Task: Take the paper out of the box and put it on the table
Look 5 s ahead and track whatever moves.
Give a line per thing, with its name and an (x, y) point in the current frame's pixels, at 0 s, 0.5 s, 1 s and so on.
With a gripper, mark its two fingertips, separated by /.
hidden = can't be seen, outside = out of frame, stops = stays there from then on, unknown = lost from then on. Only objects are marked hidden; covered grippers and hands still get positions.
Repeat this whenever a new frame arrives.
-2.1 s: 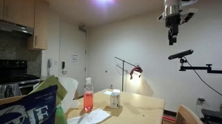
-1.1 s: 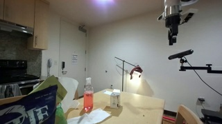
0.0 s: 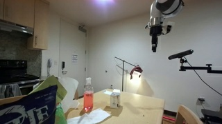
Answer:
gripper: (154, 52)/(153, 51) (152, 55)/(151, 54) (147, 56)/(145, 55) (141, 59)/(138, 59) (139, 64)/(135, 64) (137, 66)/(134, 68) (137, 66)/(134, 69) (131, 71)/(128, 74) (129, 78)/(126, 82) (129, 80)/(126, 85) (126, 83)/(123, 87)

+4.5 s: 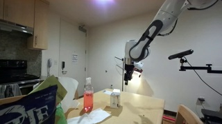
gripper: (129, 80)/(126, 85) (126, 82)/(123, 87) (124, 84)/(119, 89) (122, 86)/(117, 90) (121, 84)/(116, 89) (120, 87)/(115, 92) (121, 86)/(115, 92) (120, 87)/(115, 92) (118, 83)/(113, 88) (116, 86)/(110, 91) (117, 86)/(112, 92)

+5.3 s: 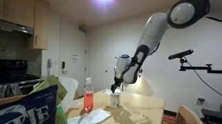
small folded paper: (115, 95) (115, 95) (115, 95) (115, 95) (110, 94) (106, 94) (102, 94) (106, 103) (110, 111) stops
gripper: (119, 87)/(113, 92) (119, 88)/(114, 94) (118, 90)/(115, 94) (116, 92)/(116, 92) (112, 85)/(112, 85) (105, 84)/(105, 84) (101, 94)/(101, 94) (109, 99)/(108, 100) (112, 95)/(110, 101) (107, 92)/(106, 100) (105, 79)/(104, 87)

